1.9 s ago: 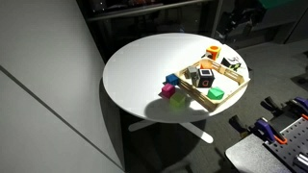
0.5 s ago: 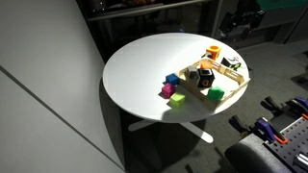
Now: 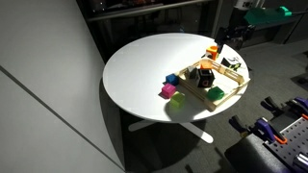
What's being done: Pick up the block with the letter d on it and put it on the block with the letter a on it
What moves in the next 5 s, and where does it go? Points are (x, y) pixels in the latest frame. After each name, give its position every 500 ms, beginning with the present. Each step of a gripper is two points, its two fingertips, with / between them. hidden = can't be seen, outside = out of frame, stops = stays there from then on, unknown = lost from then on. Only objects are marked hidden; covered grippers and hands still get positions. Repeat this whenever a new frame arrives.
black robot gripper: (218, 52)/(237, 49) (213, 56)/(232, 53) (210, 58)/(229, 55) (210, 58)/(229, 56) (208, 64)/(226, 62) (207, 67)/(225, 65) (203, 69)/(222, 67) (199, 71)/(217, 69) (198, 73)/(213, 71) (199, 74)/(210, 72) (201, 69)/(210, 68)

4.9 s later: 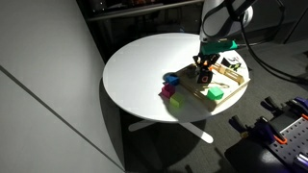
black block with letter D: (205, 75) (208, 66) (211, 59) (216, 57) (221, 55) (226, 54) (231, 54) (236, 53) stops
gray block: (192, 72) (196, 69) (200, 71) stops
black robot gripper: (200, 72)/(209, 70) (203, 62)/(212, 61) (207, 55)/(216, 54) (212, 53)/(221, 52) (218, 51)/(226, 50) (223, 50)/(231, 48) (228, 50)/(236, 48) (233, 49)/(241, 48) (234, 49)/(244, 48) (231, 50)/(245, 49) (228, 50)/(246, 50)

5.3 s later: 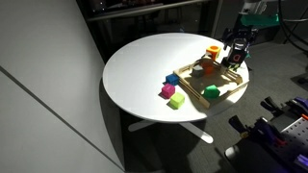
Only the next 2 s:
black robot gripper: (225, 49)/(246, 50) (225, 52)/(246, 51) (226, 50)/(246, 48) (228, 45)/(249, 42) (231, 37)/(254, 35)

